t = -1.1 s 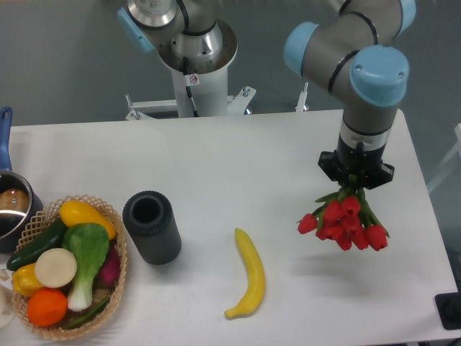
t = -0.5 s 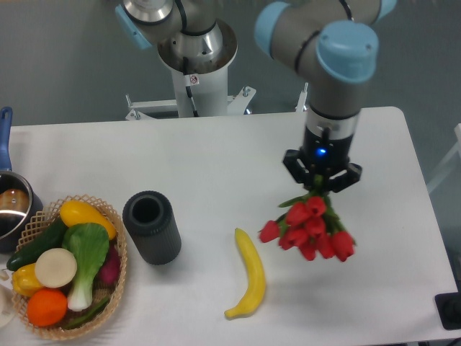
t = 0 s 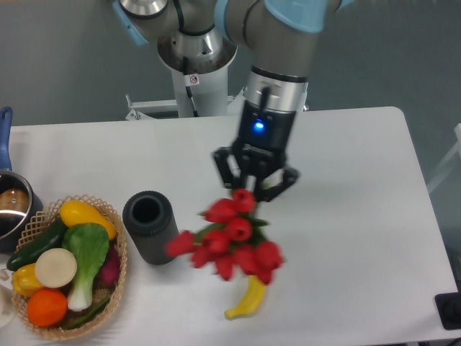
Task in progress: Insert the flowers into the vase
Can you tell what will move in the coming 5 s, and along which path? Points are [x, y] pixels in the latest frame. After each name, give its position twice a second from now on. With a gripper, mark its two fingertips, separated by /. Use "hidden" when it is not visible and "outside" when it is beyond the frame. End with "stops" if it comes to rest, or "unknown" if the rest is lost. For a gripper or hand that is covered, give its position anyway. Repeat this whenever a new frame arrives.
red tulip bouquet: [227, 236] [169, 215] [112, 193] [87, 189] [89, 199] [91, 208] [99, 208] [106, 207] [111, 199] [116, 191] [120, 186]
robot gripper: [240, 197]/[254, 200] [192, 181]/[205, 188] [144, 165]/[156, 177] [123, 163]/[134, 178] [123, 173]/[134, 187] [124, 181]/[136, 197] [122, 178]/[148, 207] [125, 175]/[163, 214] [157, 170]/[199, 202] [190, 166]/[234, 189] [212, 163]/[258, 181]

